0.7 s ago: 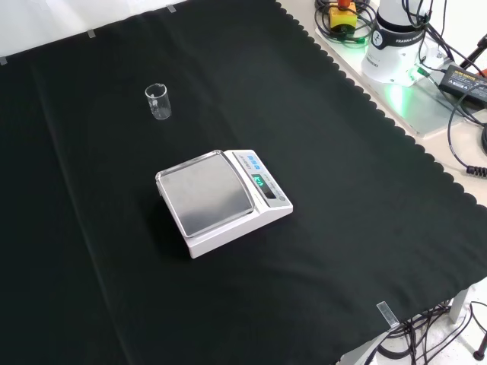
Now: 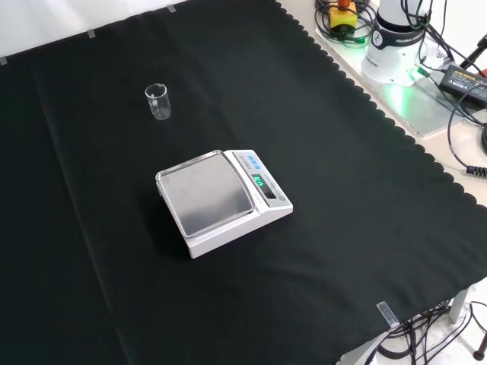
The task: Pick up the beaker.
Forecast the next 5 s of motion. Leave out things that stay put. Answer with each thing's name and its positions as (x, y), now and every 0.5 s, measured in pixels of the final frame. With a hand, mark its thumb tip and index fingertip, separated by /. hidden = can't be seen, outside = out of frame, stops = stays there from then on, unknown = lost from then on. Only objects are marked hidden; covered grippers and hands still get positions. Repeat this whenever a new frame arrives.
white and black robot hand: outside outside outside outside outside (154, 45)/(95, 42) (154, 61)/(100, 60) (157, 75)/(108, 73) (161, 85)/(115, 82) (166, 93)/(121, 90) (171, 100)/(125, 96)

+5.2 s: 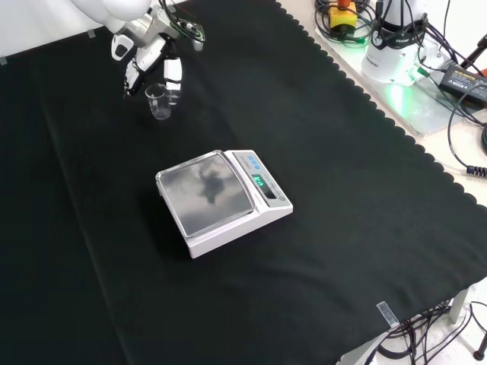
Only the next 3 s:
white and black robot hand: (173, 103)/(126, 97) (176, 105)/(129, 97) (177, 105)/(133, 99) (177, 105)/(139, 99) (176, 102)/(147, 95) (178, 101)/(151, 92) (179, 96)/(152, 87)

